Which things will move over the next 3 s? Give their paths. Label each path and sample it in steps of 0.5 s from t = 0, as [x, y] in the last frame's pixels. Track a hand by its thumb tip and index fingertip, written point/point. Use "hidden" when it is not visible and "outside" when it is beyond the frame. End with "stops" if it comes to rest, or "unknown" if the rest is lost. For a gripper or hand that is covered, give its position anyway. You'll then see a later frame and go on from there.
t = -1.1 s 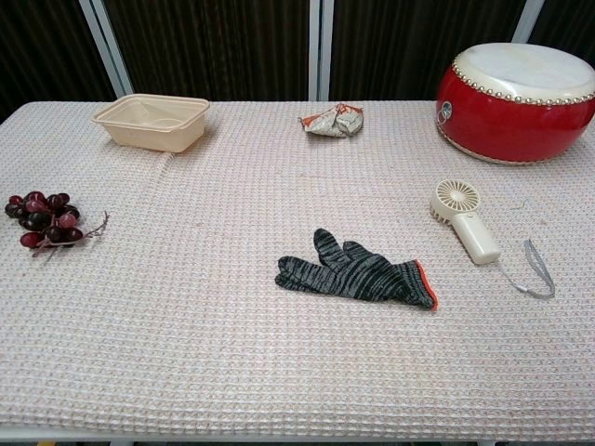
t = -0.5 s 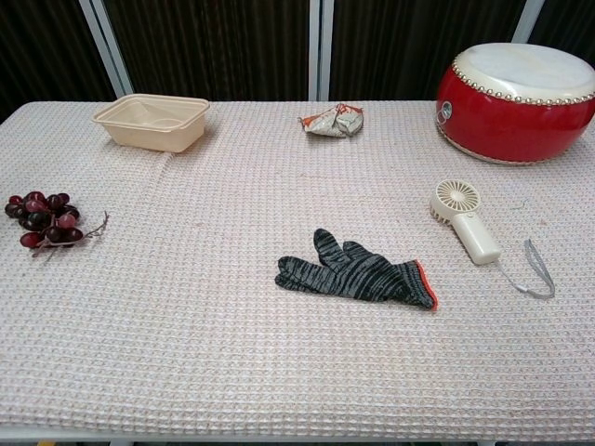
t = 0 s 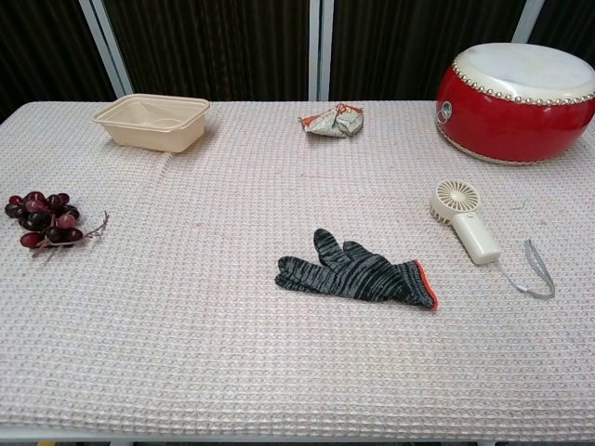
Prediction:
right robot hand: outside [593, 247]/[529, 180] [563, 277]/[486, 208] [543, 280]/[467, 214] [541, 285]/[466, 216] [551, 265]/[487, 195] [593, 181]/[565, 114]

